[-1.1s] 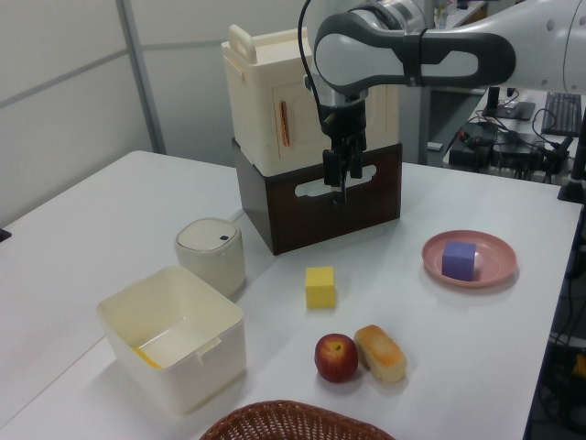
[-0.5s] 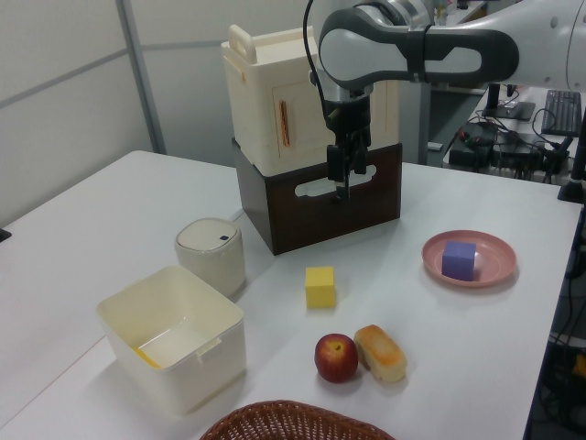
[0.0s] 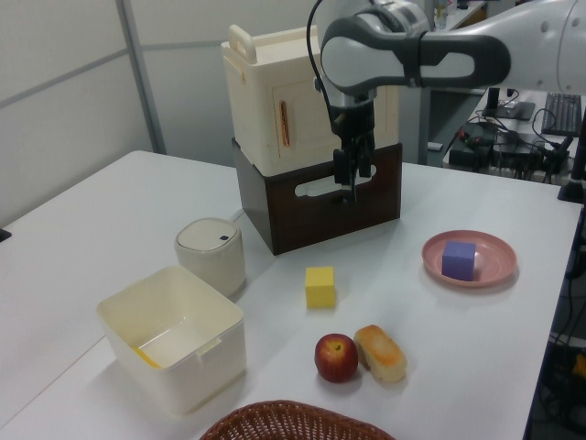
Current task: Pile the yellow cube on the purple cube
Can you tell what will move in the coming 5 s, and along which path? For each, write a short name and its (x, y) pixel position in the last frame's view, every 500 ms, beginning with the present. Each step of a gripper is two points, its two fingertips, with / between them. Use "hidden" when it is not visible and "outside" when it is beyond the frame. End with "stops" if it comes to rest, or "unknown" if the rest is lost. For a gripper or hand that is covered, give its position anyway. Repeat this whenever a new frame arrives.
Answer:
yellow cube: (320, 287) (320, 287) (320, 287) (320, 287) (320, 287) (323, 278) (353, 235) (397, 195) (433, 194) (456, 217) (467, 229)
gripper: (365, 178)/(351, 199) (356, 209)/(346, 231) (341, 233)/(333, 257) (326, 261)/(321, 287) (320, 266)/(316, 290) (318, 268)/(314, 283) (354, 215)/(349, 229) (394, 177)/(389, 190) (440, 172)/(438, 184) (455, 205)/(454, 216) (464, 218)/(464, 228)

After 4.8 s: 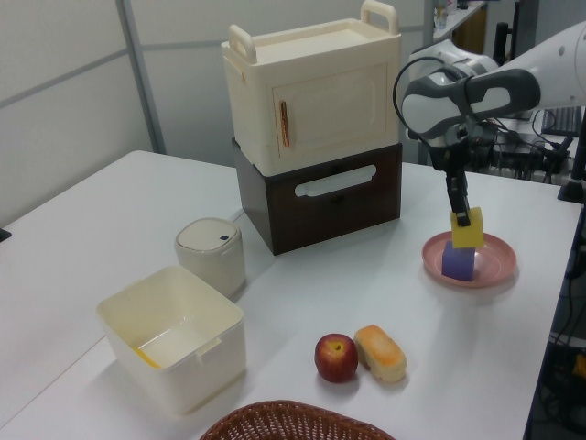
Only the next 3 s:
yellow cube: (467, 227) (466, 232) (463, 231) (461, 236) stops
gripper: (465, 214)/(464, 224) (463, 219)/(463, 229) (459, 215)/(459, 228) (456, 208)/(456, 227) (438, 183)/(438, 203) (389, 181)/(378, 203) (351, 195)/(330, 218)

